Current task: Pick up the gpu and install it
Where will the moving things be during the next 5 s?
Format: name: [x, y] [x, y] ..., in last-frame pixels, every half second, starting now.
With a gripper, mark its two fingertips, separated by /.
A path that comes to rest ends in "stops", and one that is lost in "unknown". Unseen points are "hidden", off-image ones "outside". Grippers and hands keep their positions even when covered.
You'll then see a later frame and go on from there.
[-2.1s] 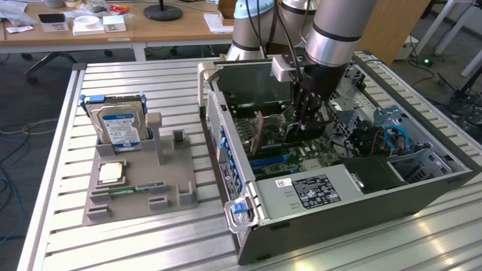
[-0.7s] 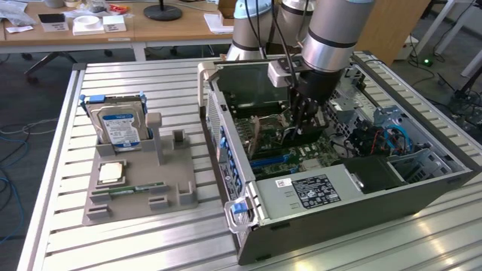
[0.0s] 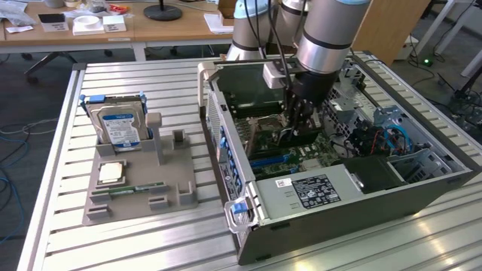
graphics card: [282, 139] [280, 141] [278, 142] [278, 143] [277, 144] [277, 145] [276, 145] stops
gripper: [289, 133]/[292, 139] [287, 136]/[290, 141] [286, 137]/[289, 142] [286, 138]/[289, 144] [286, 139]/[288, 145] [285, 139]/[288, 145] [285, 140]/[288, 146] [284, 141]/[286, 147] stops

